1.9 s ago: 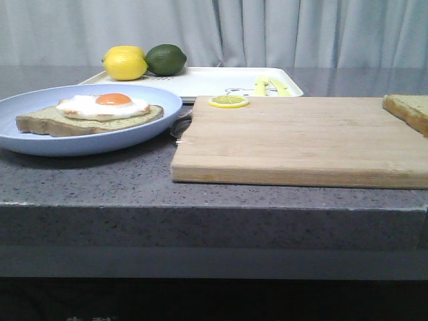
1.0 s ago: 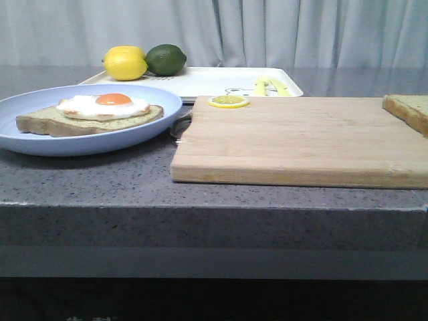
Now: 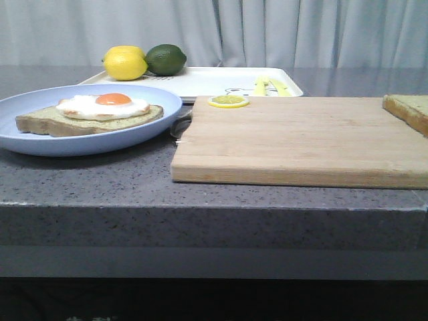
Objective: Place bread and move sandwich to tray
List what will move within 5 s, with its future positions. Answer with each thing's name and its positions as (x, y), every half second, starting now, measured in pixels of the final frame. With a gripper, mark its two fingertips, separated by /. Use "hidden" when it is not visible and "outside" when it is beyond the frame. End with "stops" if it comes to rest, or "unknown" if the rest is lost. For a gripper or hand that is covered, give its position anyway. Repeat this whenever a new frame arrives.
plain bread slice: (416, 112) (416, 112) (416, 112) (416, 112) (416, 112) (416, 112) (414, 113) (412, 98) (375, 6) (151, 10) (77, 50)
robot's right gripper: outside outside outside outside outside outside outside outside outside outside (140, 39)/(146, 48)

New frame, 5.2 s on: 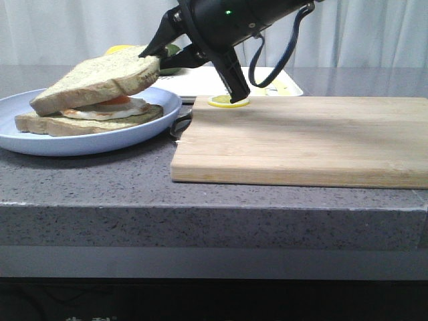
plain bread slice: (97, 80) (85, 92) (79, 93) (79, 93) (79, 93) (79, 93) (79, 93) (79, 93) (80, 92) (83, 92) (77, 75)
blue plate: (83, 121) (83, 121) (83, 121) (83, 121) (83, 121) (83, 121) (83, 121) (83, 121) (83, 121) (84, 120) (81, 104)
toast with fried egg: (90, 116) (90, 116) (90, 116) (90, 116) (90, 116) (90, 116) (90, 116) (90, 116) (90, 116) (92, 116) (85, 98)
robot's left gripper: outside outside outside outside outside outside outside outside (5, 117)/(45, 119) (25, 120)/(35, 121) (8, 95)/(11, 94)
robot's right gripper: (149, 56)/(155, 65) (141, 77)/(147, 87) (126, 55)/(148, 93) (245, 3)/(277, 39) outside outside outside stops

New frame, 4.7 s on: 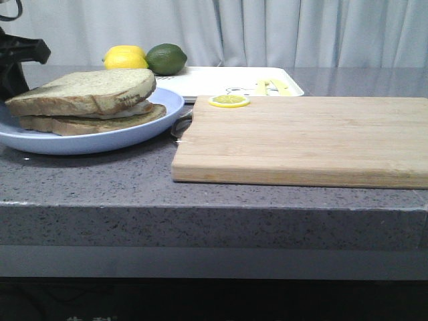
plain bread slice: (84, 92) (72, 62) (122, 56) (171, 51) (185, 56) (187, 61) stops
blue plate: (86, 120) (78, 91) (124, 80) (171, 69) (184, 73) (186, 79) stops
toast with fried egg: (93, 116) (78, 84) (127, 77) (175, 69) (189, 71) (191, 74) stops
robot's left gripper: (24, 118)/(30, 118) (2, 66)/(5, 65) (50, 5)/(52, 4) (132, 44)/(133, 43) (145, 77)/(146, 76) (132, 70)/(149, 59) (121, 5)/(121, 4) outside outside outside outside

